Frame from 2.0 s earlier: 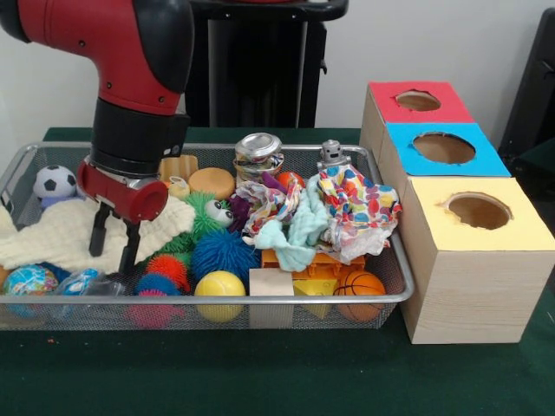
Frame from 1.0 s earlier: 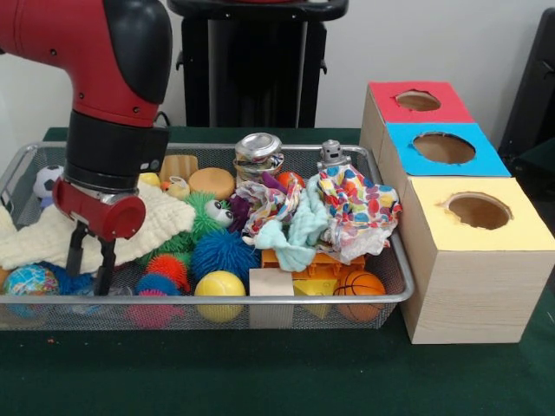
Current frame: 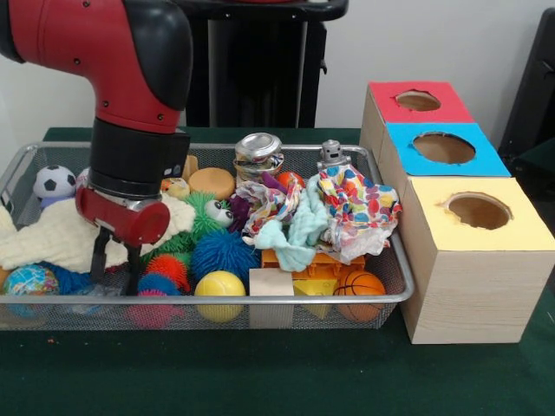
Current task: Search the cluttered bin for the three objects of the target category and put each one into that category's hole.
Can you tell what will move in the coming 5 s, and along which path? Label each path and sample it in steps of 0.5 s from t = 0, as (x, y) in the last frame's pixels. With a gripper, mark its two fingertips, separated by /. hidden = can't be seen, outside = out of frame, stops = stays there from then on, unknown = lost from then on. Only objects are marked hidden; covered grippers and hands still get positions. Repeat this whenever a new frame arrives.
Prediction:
crushed clear plastic bottle with blue label: (94, 302) (95, 302) (95, 302) (92, 301) (88, 300) (87, 298) (86, 297) (84, 297) (90, 293) (85, 287) (81, 285)
blue spiky toy with eyes: (64, 274) (64, 274) (64, 274) (61, 272) (55, 269) (53, 268) (52, 267) (51, 267) (55, 267) (54, 262) (51, 259)
cream knitted cloth: (94, 229) (94, 229) (94, 229) (92, 226) (90, 224) (88, 223) (88, 223) (88, 222) (89, 220) (87, 215) (85, 213)
gripper: (117, 297)/(93, 283) (139, 297)/(114, 283) (133, 296)/(110, 282) (126, 296)/(103, 282) (107, 289)/(85, 275) (106, 289)/(84, 274) (105, 292)/(83, 277) (102, 298)/(81, 284) (110, 291)/(88, 276) (102, 278)/(78, 263) (96, 276)/(72, 261)

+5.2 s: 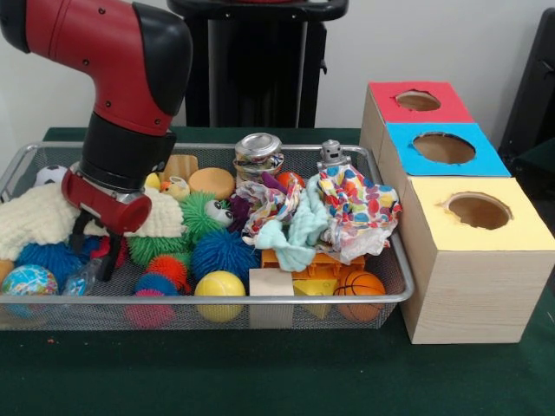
crushed clear plastic bottle with blue label: (80, 284) (79, 283) (82, 283) (81, 284) (78, 283) (70, 279) (63, 275) (63, 270) (70, 253) (93, 227) (129, 207)
blue spiky toy with eyes: (50, 258) (50, 258) (50, 259) (50, 261) (48, 260) (44, 258) (40, 254) (42, 254) (54, 257) (73, 247) (101, 226)
cream knitted cloth: (85, 212) (84, 213) (84, 214) (84, 215) (82, 215) (81, 215) (81, 216) (81, 214) (83, 209) (85, 201) (93, 192)
globe ball: (29, 289) (29, 289) (29, 289) (29, 289) (28, 289) (25, 289) (19, 286) (18, 281) (25, 273) (62, 293) (101, 295)
gripper: (94, 275)/(70, 260) (92, 276)/(69, 260) (91, 283)/(68, 268) (90, 289)/(66, 275) (85, 289)/(62, 275) (72, 288)/(63, 282) (70, 289)/(63, 284) (73, 283)/(67, 279) (85, 257)/(80, 253) (115, 231)/(110, 228) (157, 210)/(154, 207)

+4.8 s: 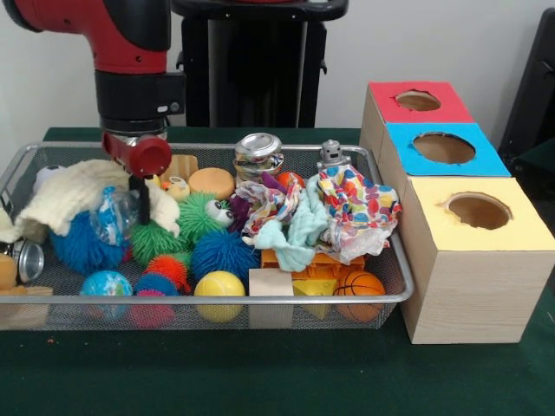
crushed clear plastic bottle with blue label: (115, 216) (149, 194) (176, 187) (187, 189) (226, 190) (266, 186) (257, 168) (258, 154) (301, 140) (350, 129) (378, 131)
blue spiky toy with eyes: (88, 236) (120, 212) (163, 196) (182, 199) (223, 208) (250, 205) (248, 195) (248, 188) (277, 175) (317, 169) (348, 173)
cream knitted cloth: (91, 194) (96, 190) (94, 198) (96, 215) (99, 217) stops
globe ball: (107, 295) (92, 295) stops
small crumpled polka-dot paper: (269, 206) (269, 206) (269, 206) (269, 206) (276, 206) (288, 202) (286, 196) (287, 193) (298, 192) (304, 191) (306, 188)
gripper: (138, 221)/(134, 218) (177, 198)/(174, 195) (206, 192)/(204, 189) (217, 194)/(216, 191) (254, 194)/(252, 192) (293, 188)/(288, 186) (285, 173)/(278, 173) (276, 162)/(269, 162) (307, 154)/(298, 155) (364, 144)/(353, 146) (388, 145)/(378, 147)

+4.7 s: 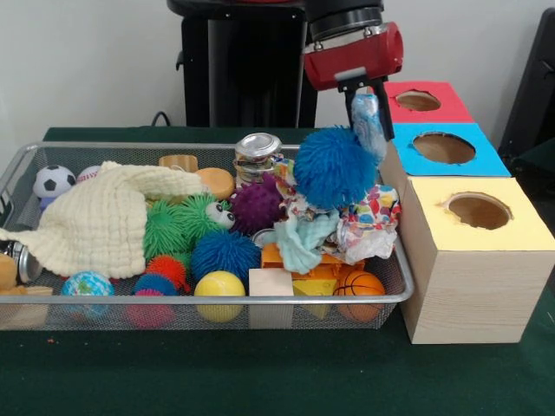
crushed clear plastic bottle with blue label: (369, 127) (384, 134) (390, 135) (401, 128) (405, 127) (429, 133) (419, 141) (419, 141) (417, 133) (413, 122) (418, 122)
blue spiky toy with eyes: (335, 168) (356, 176) (369, 179) (378, 174) (380, 170) (382, 159) (376, 164) (376, 165) (373, 158) (367, 148) (370, 149)
small crumpled polka-dot paper: (304, 190) (307, 186) (292, 171) (271, 186) (247, 210) stops
gripper: (375, 142)/(365, 144) (390, 147)/(380, 149) (394, 149)/(383, 150) (406, 143)/(395, 144) (405, 142)/(395, 143) (429, 149)/(419, 149) (421, 157)/(411, 157) (421, 157)/(411, 157) (421, 147)/(411, 147) (414, 136)/(404, 137) (419, 135)/(409, 136)

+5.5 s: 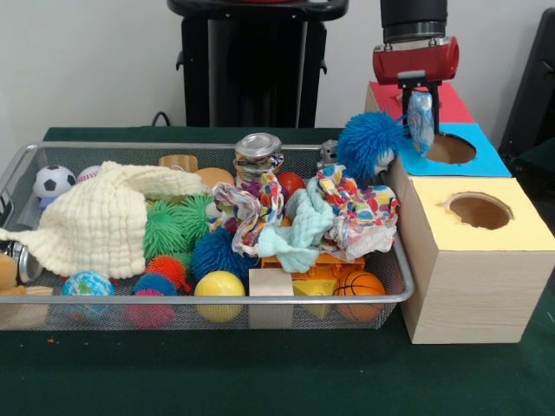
crushed clear plastic bottle with blue label: (421, 122) (425, 122) (436, 121) (438, 121) (446, 130) (450, 132) (454, 135) (448, 136) (440, 137) (439, 141) (439, 148)
blue spiky toy with eyes: (371, 146) (373, 145) (376, 139) (376, 137) (379, 133) (372, 138) (340, 165) (344, 171) stops
gripper: (422, 135)/(412, 136) (425, 135)/(416, 136) (436, 135)/(426, 135) (438, 135)/(428, 135) (444, 143)/(435, 144) (448, 145)/(439, 146) (477, 144)/(446, 148) (477, 144)/(446, 149) (470, 138)/(438, 142) (477, 125)/(444, 129) (480, 122)/(447, 127)

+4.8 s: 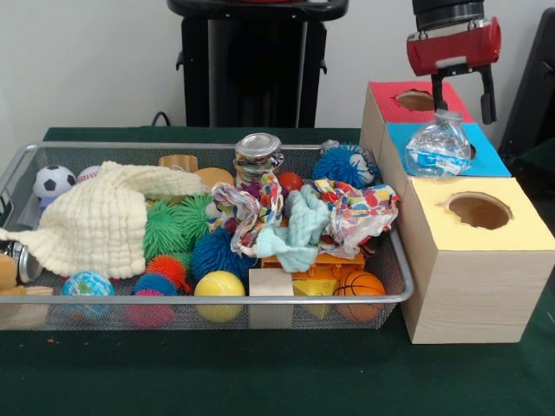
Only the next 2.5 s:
gripper: (478, 124)/(445, 128) (483, 119)/(449, 124) (489, 108)/(456, 112) (473, 102)/(443, 104) (437, 104)/(408, 104) (385, 108)/(359, 107)

